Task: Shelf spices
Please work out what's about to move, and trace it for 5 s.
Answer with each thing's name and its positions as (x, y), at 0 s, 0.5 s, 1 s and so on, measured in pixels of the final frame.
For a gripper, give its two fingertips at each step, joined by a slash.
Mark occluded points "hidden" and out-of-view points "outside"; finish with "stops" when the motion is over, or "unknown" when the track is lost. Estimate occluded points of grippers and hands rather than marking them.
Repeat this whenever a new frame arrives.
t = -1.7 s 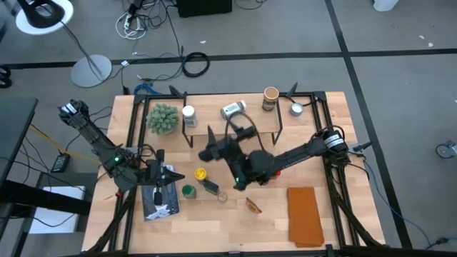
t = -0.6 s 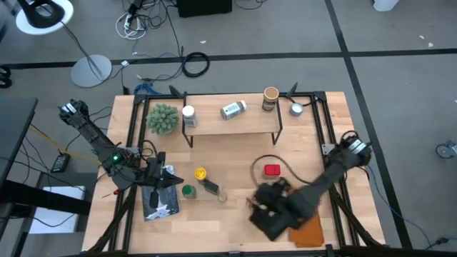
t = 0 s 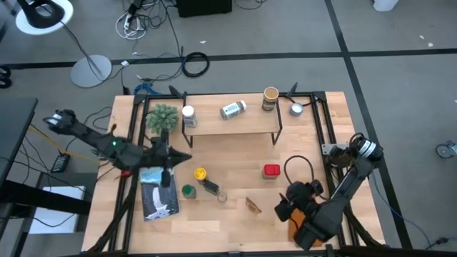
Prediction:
robot's left gripper: (193, 155)/(193, 155) (211, 123)/(213, 130) (225, 114)/(228, 126) (227, 103)/(232, 114) (234, 98)/(238, 107) stops

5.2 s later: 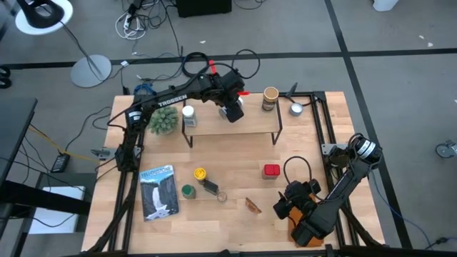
white-capped spice bottle: (231, 109) (230, 109) (230, 109) (235, 113) (237, 116) (238, 116) (248, 129) (245, 153) stops
robot's left gripper: (230, 99)/(235, 107) (229, 101)/(234, 110) (229, 104)/(232, 110) (234, 107)/(237, 113) (236, 110)/(238, 115) (229, 104)/(231, 108) (237, 116)/(238, 119) (240, 111)/(241, 114) (246, 112)/(246, 116) (219, 140)/(219, 144) (201, 154)/(201, 158)
robot's right gripper: (280, 191)/(292, 183) (279, 192)/(292, 183) (279, 192)/(291, 184) (279, 192)/(291, 184) (279, 193)/(291, 184) (279, 193)/(291, 184) (279, 193)/(291, 185) (279, 193)/(291, 185) (279, 193)/(291, 185) (275, 193)/(287, 184) (270, 185)/(280, 174)

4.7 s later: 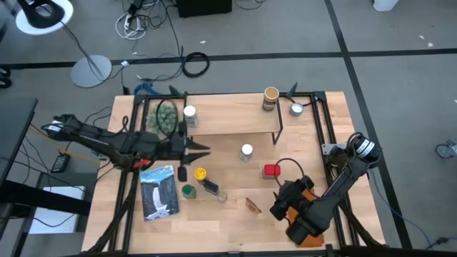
robot's left gripper: (209, 148)/(209, 152) (200, 157)/(200, 160) (199, 162)/(198, 165) (198, 166)/(198, 169) stops
robot's right gripper: (274, 191)/(285, 181) (266, 182)/(273, 168) (254, 167)/(254, 152) (252, 163)/(247, 149) (248, 163)/(243, 148) (245, 160)/(242, 141) (249, 165)/(240, 150) (251, 159)/(242, 146) (253, 157)/(245, 146) (252, 160)/(244, 149) (252, 161)/(243, 150)

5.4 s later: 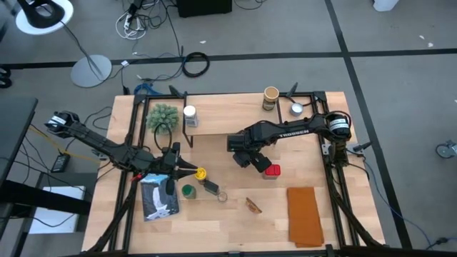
white-capped spice bottle: hidden hidden hidden (246, 126) (251, 118) (252, 119) (254, 119) stops
robot's right gripper: (251, 160)/(246, 153) (252, 159)/(247, 151) (242, 149)/(239, 139) (248, 130)/(247, 120) (252, 120)/(251, 111) (254, 124)/(253, 115) (254, 123)/(254, 113) (255, 122)/(255, 111) (255, 122)/(255, 111) (255, 124)/(255, 108) (253, 120)/(252, 101)

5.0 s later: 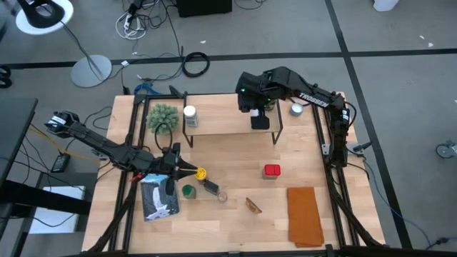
white-capped spice bottle: (257, 118) (257, 118) (257, 118) (257, 118) (257, 118) (257, 118) (257, 118) (257, 118) (257, 118) (253, 118) (245, 120)
robot's left gripper: (197, 169)/(197, 172) (197, 169)/(197, 173) (197, 169)/(197, 173) (197, 169)/(197, 172) (198, 168)/(197, 172) (190, 160)/(189, 164) (179, 156)/(178, 160) (182, 159)/(182, 163) (182, 162)/(181, 166) stops
robot's right gripper: (253, 120)/(252, 101) (262, 123)/(262, 103) (276, 136)/(281, 115) (262, 162)/(266, 144) (259, 162)/(263, 145) (259, 151)/(265, 136) (259, 149)/(264, 135) (262, 131)/(263, 130) (275, 123)/(275, 123) (264, 120)/(264, 120) (251, 121)/(251, 121)

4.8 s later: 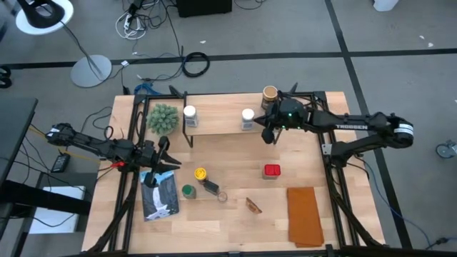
white-capped spice bottle: (247, 119) (243, 121) (241, 121) (231, 116) (228, 112) (223, 110) (215, 107) (214, 106) (209, 105) (205, 103) (201, 101)
robot's right gripper: (254, 120)/(254, 120) (249, 126)/(249, 126) (247, 128)/(247, 128) (234, 124)/(234, 124) (236, 115)/(236, 115) (229, 112)/(229, 112) (220, 110)/(220, 110) (222, 107)/(222, 107) (216, 106)/(216, 106) (208, 104)/(208, 104) (210, 93)/(210, 93)

